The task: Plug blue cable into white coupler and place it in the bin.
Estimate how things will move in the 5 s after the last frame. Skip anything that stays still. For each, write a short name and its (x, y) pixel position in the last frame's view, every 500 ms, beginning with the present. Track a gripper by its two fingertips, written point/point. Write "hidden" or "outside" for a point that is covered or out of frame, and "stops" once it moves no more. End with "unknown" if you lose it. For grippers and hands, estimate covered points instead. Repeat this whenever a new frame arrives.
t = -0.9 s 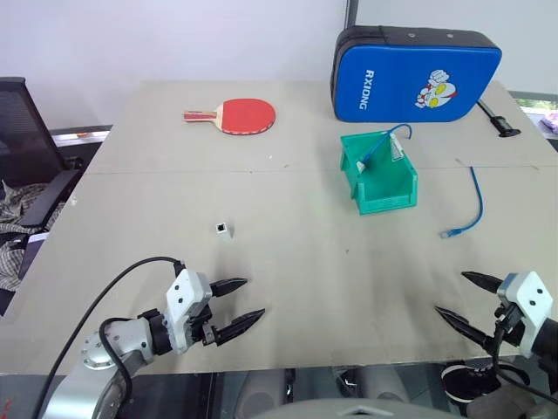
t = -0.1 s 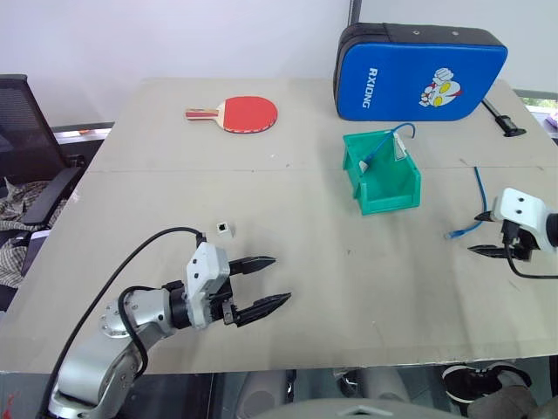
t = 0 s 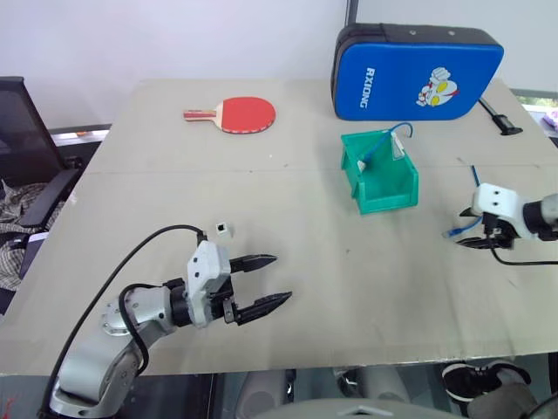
blue network cable: (479, 211) (434, 224) (389, 237) (372, 239) (372, 229) (373, 219) (375, 216) (379, 218) (381, 222) (380, 221) (386, 214)
left gripper: (277, 258)/(293, 292) (287, 251)/(301, 285) (296, 245)/(310, 277) (314, 236)/(326, 262) (326, 233)/(333, 249) (338, 231)/(340, 236) (338, 233)/(340, 236) (341, 236)/(343, 239) (342, 241)/(344, 244) (339, 235)/(345, 248) (241, 206)/(264, 222)
right gripper: (459, 215)/(455, 243) (416, 221)/(414, 252) (373, 228)/(374, 262) (372, 237)/(369, 274) (374, 244)/(364, 274) (377, 252)/(358, 273) (358, 236)/(347, 245) (354, 233)/(347, 240) (350, 234)/(345, 240) (345, 234)/(341, 240) (352, 225)/(348, 230)

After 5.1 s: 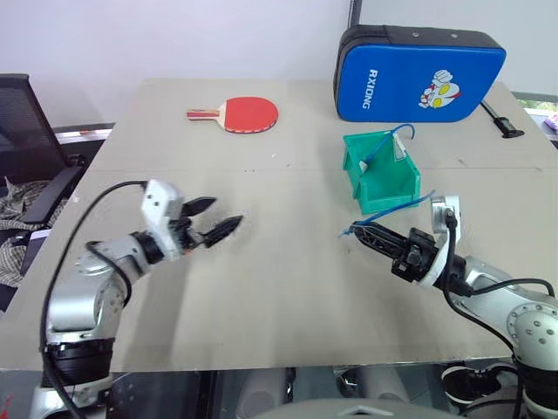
blue network cable: (387, 212) (386, 213) (386, 214) (372, 186) (366, 201) (358, 195) (345, 187) (338, 184) (373, 181) (459, 102) (397, 152)
small white coupler: hidden (226, 231) (226, 231) (297, 242) (323, 244) (323, 245) (322, 246) (324, 242) (336, 230) (395, 151) (370, 176)
left gripper: (216, 199)/(243, 216) (215, 215)/(235, 226) (233, 226)/(242, 233) (308, 241)/(312, 251) (330, 244)/(337, 253) (330, 245)/(337, 254) (329, 246)/(335, 254) (322, 245)/(330, 259) (311, 241)/(323, 268) (294, 206)/(314, 231) (292, 209)/(314, 233)
right gripper: (354, 223)/(350, 228) (352, 225)/(348, 230) (350, 228)/(346, 234) (327, 214)/(323, 220) (325, 228)/(322, 234) (325, 232)/(323, 239) (324, 233)/(322, 240) (325, 226)/(324, 234) (344, 212)/(341, 219) (411, 132)/(407, 137) (420, 145)/(398, 161)

